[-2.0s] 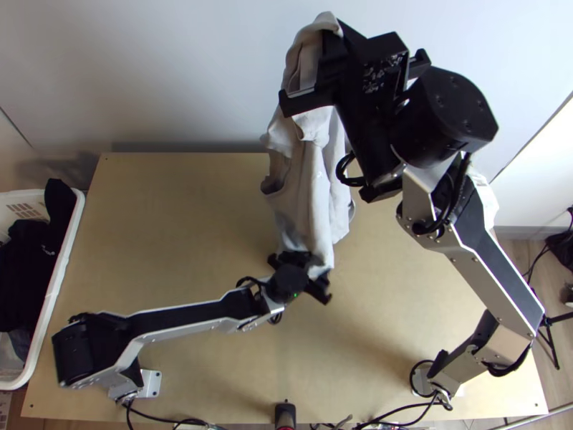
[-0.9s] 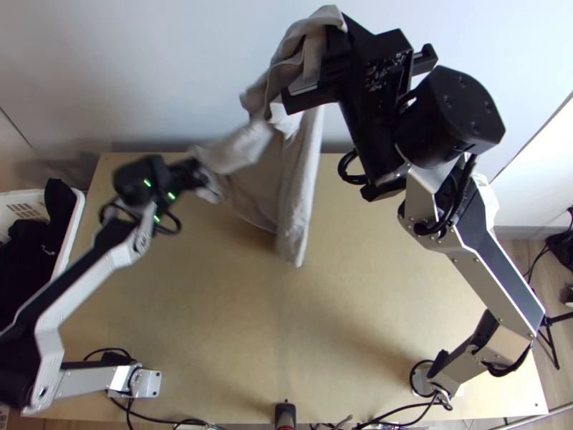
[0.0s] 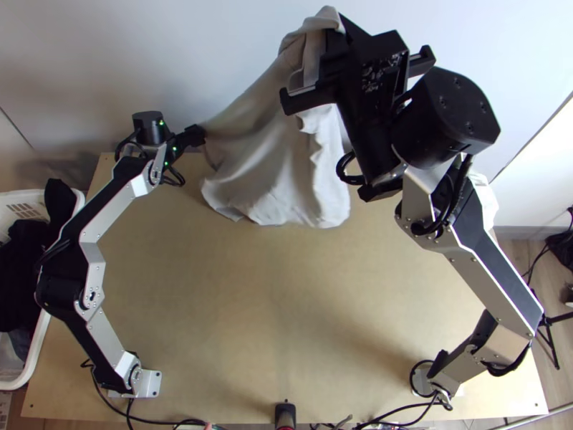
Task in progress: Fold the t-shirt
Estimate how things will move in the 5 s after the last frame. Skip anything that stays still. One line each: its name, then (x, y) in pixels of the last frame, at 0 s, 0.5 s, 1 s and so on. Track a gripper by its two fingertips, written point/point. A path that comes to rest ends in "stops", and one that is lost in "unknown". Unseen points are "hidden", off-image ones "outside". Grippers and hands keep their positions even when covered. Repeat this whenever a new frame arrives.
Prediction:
light grey t-shirt: (283, 139) (289, 150) (291, 153) (294, 152) (295, 150) (296, 148) (294, 144) (293, 140) (282, 139) (266, 140) (249, 141)
robot's left gripper: (175, 140)/(200, 130) (210, 168)/(236, 173) (209, 171)/(233, 186) (253, 242)/(271, 276) (303, 261)/(323, 289) (311, 242)/(336, 262) (300, 224)/(326, 236) (294, 203)/(303, 205) (287, 193)/(287, 193) (245, 190)/(245, 190) (132, 150)/(132, 150)
robot's right gripper: (326, 4)/(327, 3) (312, 8)/(313, 7) (314, 7)/(315, 6) (317, 3)/(318, 3) outside outside outside outside outside outside (393, 16)/(394, 16)

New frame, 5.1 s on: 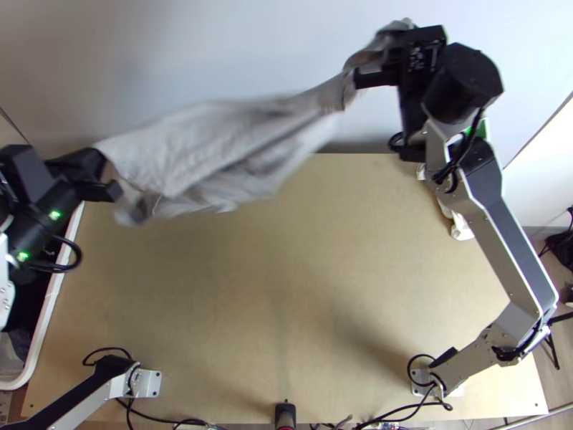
light grey t-shirt: (246, 142) (249, 151) (255, 165) (275, 192) (295, 237) (292, 272) (283, 284) (275, 283) (267, 262) (265, 241) (276, 235)
robot's left gripper: (111, 143)/(111, 143) (96, 139)/(96, 139) (95, 129)/(95, 129) (38, 134)/(38, 134) (13, 243)/(13, 243) (83, 320)/(83, 320) (156, 296)/(156, 296) (154, 247)/(154, 247) (144, 222)/(144, 222) (151, 191)/(151, 191) (148, 186)/(164, 175)
robot's right gripper: (408, 18)/(409, 18) (426, 18)/(427, 18) (414, 8)/(415, 8) outside outside (469, 163)/(470, 163) (365, 178)/(365, 178) (370, 157)/(371, 157) (378, 149)/(378, 149) (390, 130)/(390, 130) (382, 130)/(382, 130)

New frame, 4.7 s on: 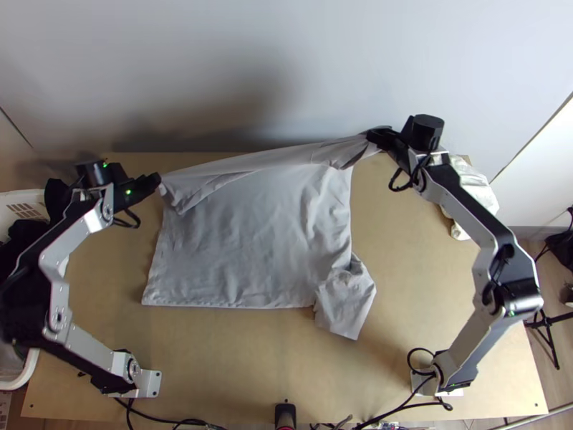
light grey t-shirt: (266, 233) (283, 236) (282, 236) (282, 236) (282, 236) (282, 236) (282, 236) (282, 236) (283, 234) (286, 225) (297, 199)
robot's left gripper: (153, 182)/(153, 182) (149, 189)/(167, 176) (175, 184)/(196, 175) (210, 196)/(231, 189) (219, 199)/(239, 193) (223, 196)/(241, 189) (227, 193)/(227, 193) (222, 190)/(222, 190) (216, 171)/(216, 171) (198, 157)/(198, 157) (169, 125)/(169, 125)
robot's right gripper: (388, 127)/(389, 127) (377, 130)/(377, 130) (367, 131)/(367, 131) (369, 130)/(369, 130) (366, 129)/(367, 129) (367, 131)/(367, 131) (368, 132)/(369, 132) (366, 133)/(366, 133) (374, 121)/(375, 121) (386, 109)/(387, 109) (420, 70)/(420, 70)

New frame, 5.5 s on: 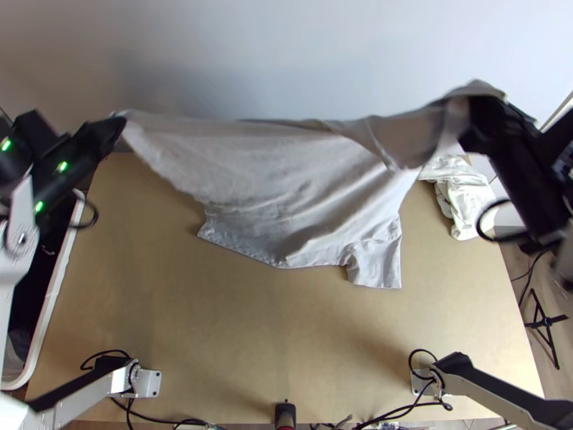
light grey t-shirt: (303, 181) (304, 199) (300, 297) (300, 340) (288, 280) (283, 255) (282, 246) (278, 232) (278, 234) (279, 244) (279, 251)
robot's left gripper: (125, 120)/(125, 120) (49, 169)/(49, 169) outside outside (35, 229)/(35, 229) (115, 190)/(115, 190) (155, 167)/(155, 167) (164, 145)/(164, 145) (172, 149)/(172, 149) (171, 173)/(171, 173) (174, 200)/(174, 200)
robot's right gripper: (475, 79)/(475, 79) outside outside outside (539, 153)/(539, 153) (435, 159)/(435, 159) (398, 148)/(398, 148) (382, 125)/(383, 125) (371, 134)/(371, 134) (370, 161)/(370, 161) (364, 185)/(365, 185)

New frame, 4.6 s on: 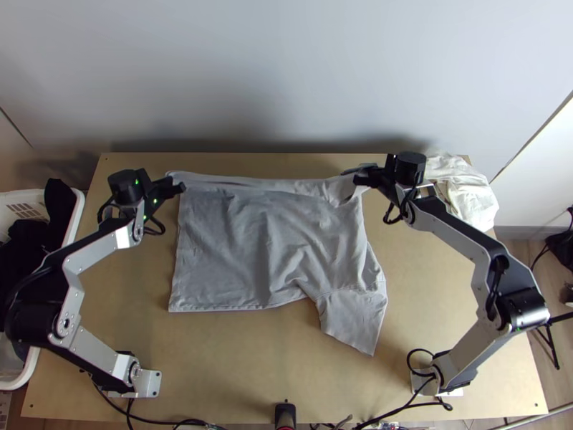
robot's left gripper: (171, 179)/(171, 179) (174, 204)/(174, 204) (167, 219)/(182, 215) (156, 226)/(180, 222) (148, 248)/(175, 246) (158, 273)/(185, 274) (166, 285)/(192, 288) (158, 299)/(185, 306) (158, 303)/(184, 311) (158, 303)/(184, 310) (161, 300)/(187, 305)
robot's right gripper: (369, 166)/(369, 166) (365, 186)/(365, 186) (361, 198)/(362, 198) (347, 201)/(374, 197) (357, 209)/(387, 206) (365, 243)/(394, 244) (363, 266)/(391, 266) (364, 280)/(392, 279) (367, 312)/(395, 308) (364, 337)/(391, 330) (351, 341)/(378, 333)

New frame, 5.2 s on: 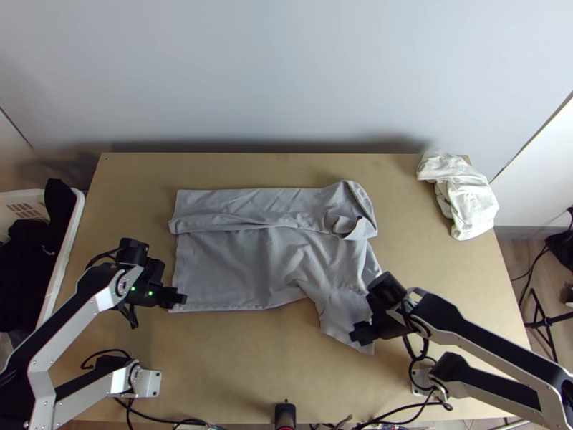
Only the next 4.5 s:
light grey t-shirt: (279, 253) (279, 251) (278, 245) (274, 234) (270, 222) stops
robot's left gripper: (168, 301)/(178, 302) (171, 297)/(171, 297) (167, 273)/(167, 273) (165, 240)/(165, 240) (153, 212)/(153, 212) (164, 211)/(164, 211) (162, 195)/(162, 195) (169, 207)/(169, 207) (156, 213)/(178, 203) (149, 223)/(170, 208)
robot's right gripper: (351, 337)/(368, 332) (355, 316)/(357, 315) (352, 282)/(354, 282) (356, 228)/(357, 228) (367, 195)/(369, 196) (366, 182)/(367, 183) (361, 168)/(362, 169) (356, 179)/(359, 179) (340, 188)/(367, 193) (356, 171)/(387, 175)

